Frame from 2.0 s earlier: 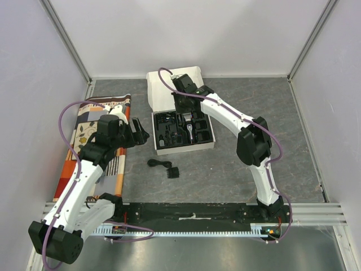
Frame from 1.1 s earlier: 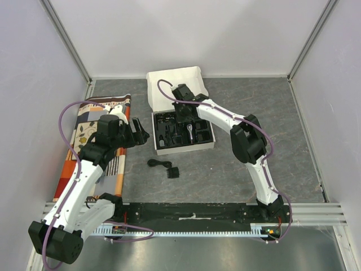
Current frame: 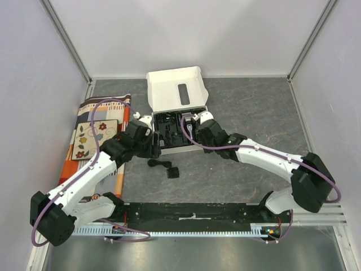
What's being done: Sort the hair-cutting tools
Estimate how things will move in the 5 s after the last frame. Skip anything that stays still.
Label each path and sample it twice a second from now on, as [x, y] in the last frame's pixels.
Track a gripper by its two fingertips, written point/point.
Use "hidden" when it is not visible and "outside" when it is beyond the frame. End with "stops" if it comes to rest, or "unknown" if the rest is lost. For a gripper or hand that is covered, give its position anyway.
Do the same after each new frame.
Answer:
black coiled cable: [160, 164] [160, 164] [160, 163] [161, 162] [163, 154] [165, 142] [167, 131] [170, 119] stops
robot's left gripper: [148, 150]/[160, 152] [142, 161]/[152, 161] [147, 164]/[152, 163] [152, 160]/[152, 160] [151, 156]/[151, 156] [158, 140]/[158, 140] [165, 117]/[165, 117] [160, 118]/[160, 118] [158, 122]/[158, 122] [157, 126]/[159, 123] [152, 122]/[156, 118]

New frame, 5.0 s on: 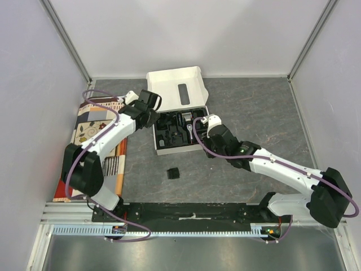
robot's left gripper: [152, 121]/[155, 117] [148, 120]/[156, 116] [138, 133]/[147, 132] [135, 140]/[144, 140] [133, 140]/[143, 140] [132, 140]/[142, 140] [132, 140]/[143, 140] [129, 140]/[146, 140] stops
robot's right gripper: [203, 148]/[206, 147] [179, 125]/[183, 124] [174, 113]/[174, 113] [170, 110]/[170, 110] [166, 118]/[166, 118] [168, 104]/[168, 104] [176, 111]/[176, 111] [173, 113]/[173, 113] [169, 116]/[169, 116] [167, 121]/[167, 121] [162, 130]/[168, 128]

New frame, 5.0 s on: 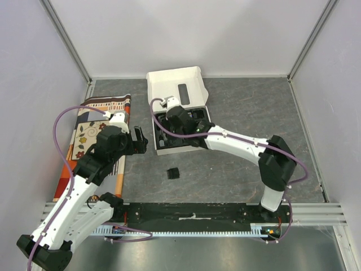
robot's right gripper: [162, 132]/[168, 130] [166, 174]/[181, 161] [180, 176]/[189, 158] [176, 182]/[178, 163] [169, 175]/[169, 175] [182, 186]/[182, 186] [181, 182]/[181, 182] [180, 171]/[180, 171] [182, 162]/[182, 162] [180, 178]/[180, 178] [180, 178]/[180, 178]

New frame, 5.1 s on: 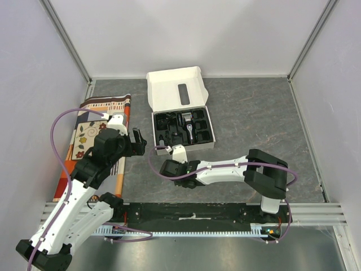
robot's left gripper: [127, 141]/[145, 141] [127, 141]/[145, 141] [127, 141]/[145, 141] [116, 141]/[135, 139] [110, 143]/[129, 140] stops
robot's right gripper: [180, 177]/[180, 177] [173, 164]/[173, 164] [174, 160]/[179, 159] [158, 168]/[170, 161] [155, 171]/[166, 162] [155, 170]/[167, 162] [156, 169]/[165, 163] [159, 170]/[167, 164] [168, 160]/[177, 154] [171, 134]/[181, 131] [174, 135]/[184, 133]

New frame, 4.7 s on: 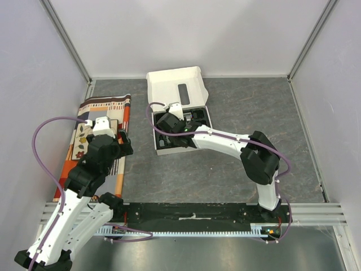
robot's left gripper: [109, 143]/[129, 140] [110, 143]/[130, 140] [110, 143]/[130, 140] [110, 143]/[130, 140] [110, 143]/[130, 140] [110, 143]/[130, 140] [110, 143]/[130, 140] [110, 143]/[130, 140] [110, 143]/[130, 140] [121, 132]/[140, 129] [131, 105]/[131, 105]
robot's right gripper: [172, 135]/[182, 133] [173, 135]/[183, 132] [172, 136]/[182, 134] [171, 136]/[182, 134] [174, 135]/[180, 134] [175, 133]/[175, 133] [174, 136]/[174, 136] [174, 136]/[174, 136] [169, 133]/[174, 132] [197, 104]/[204, 104] [236, 96]/[236, 96]

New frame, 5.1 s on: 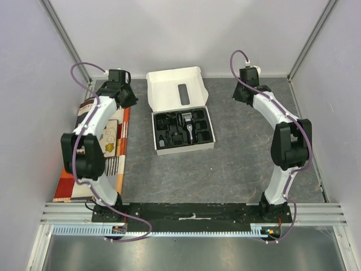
white hair clipper kit box with hinged lid: [180, 111] [180, 111] [180, 111] [181, 106] [181, 109] [182, 122] stops
robot's left gripper: [136, 103]/[136, 103] [147, 104]/[147, 104] [155, 98]/[155, 98] [160, 94]/[160, 94] [162, 86]/[162, 86] [163, 100]/[163, 100] [156, 105]/[156, 105] [151, 114]/[151, 114] [148, 117]/[148, 117] [150, 119]/[150, 119] [153, 124]/[153, 124]
robot's right gripper: [237, 97]/[237, 97] [222, 103]/[222, 103] [208, 93]/[208, 93] [196, 91]/[196, 91] [199, 88]/[199, 88] [203, 100]/[203, 100] [208, 100]/[208, 100] [216, 105]/[216, 105] [216, 107]/[216, 107] [210, 111]/[210, 111] [209, 111]/[209, 111]

